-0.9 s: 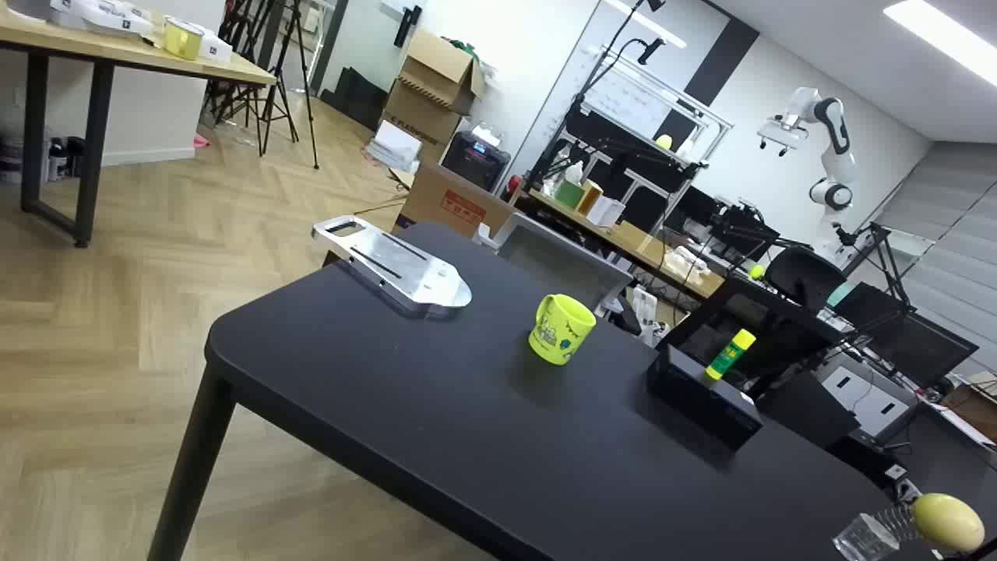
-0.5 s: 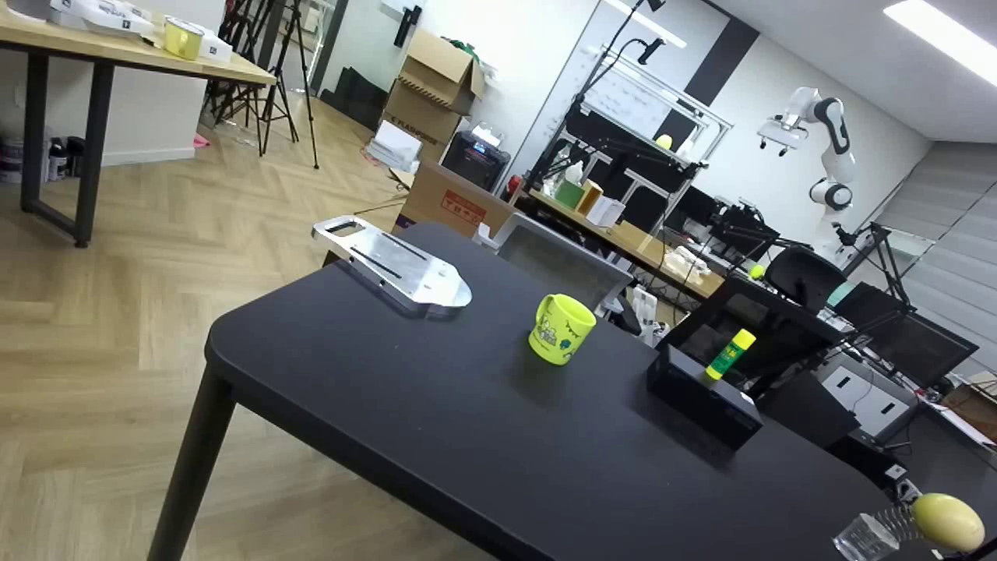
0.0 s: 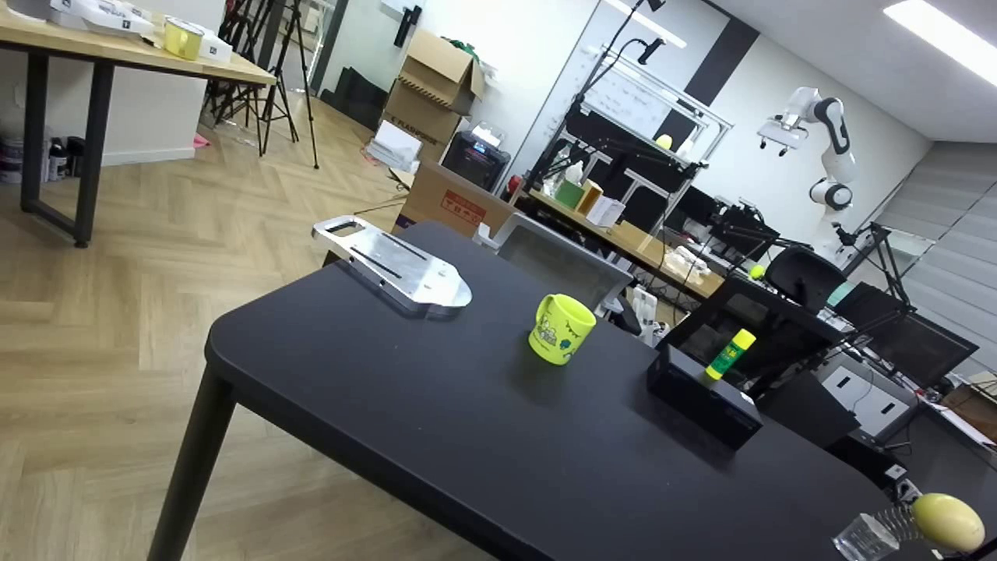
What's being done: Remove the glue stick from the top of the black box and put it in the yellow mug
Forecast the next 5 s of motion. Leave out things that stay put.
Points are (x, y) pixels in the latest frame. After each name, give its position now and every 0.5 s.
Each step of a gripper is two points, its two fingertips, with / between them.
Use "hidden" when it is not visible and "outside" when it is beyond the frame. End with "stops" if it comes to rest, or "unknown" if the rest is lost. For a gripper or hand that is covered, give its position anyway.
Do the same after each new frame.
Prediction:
gripper: outside outside/(995, 480) (934, 451)/(877, 423) (873, 394)/(822, 368) (866, 384)/(815, 358) (857, 384)/(808, 360) (798, 372)/(756, 352) (781, 352)/(742, 333) (782, 357)/(743, 338) (771, 363)/(734, 344) (746, 359)/(729, 350)

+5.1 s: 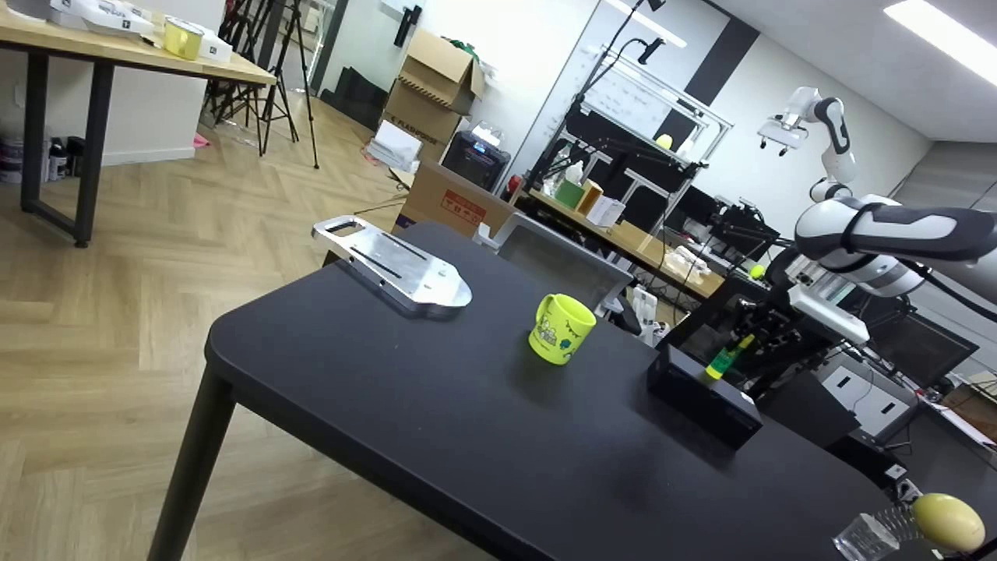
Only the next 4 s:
green and yellow glue stick: (731, 354) (725, 344) (729, 316) (681, 293) (634, 276) (617, 285) (598, 286) (575, 297) (562, 313)
gripper: (743, 358)/(728, 349) (735, 348)/(723, 341) (742, 319)/(729, 312) (694, 290)/(682, 284) (648, 273)/(637, 268) (633, 280)/(623, 275) (613, 282)/(605, 278) (593, 291)/(584, 288) (598, 302)/(581, 296)

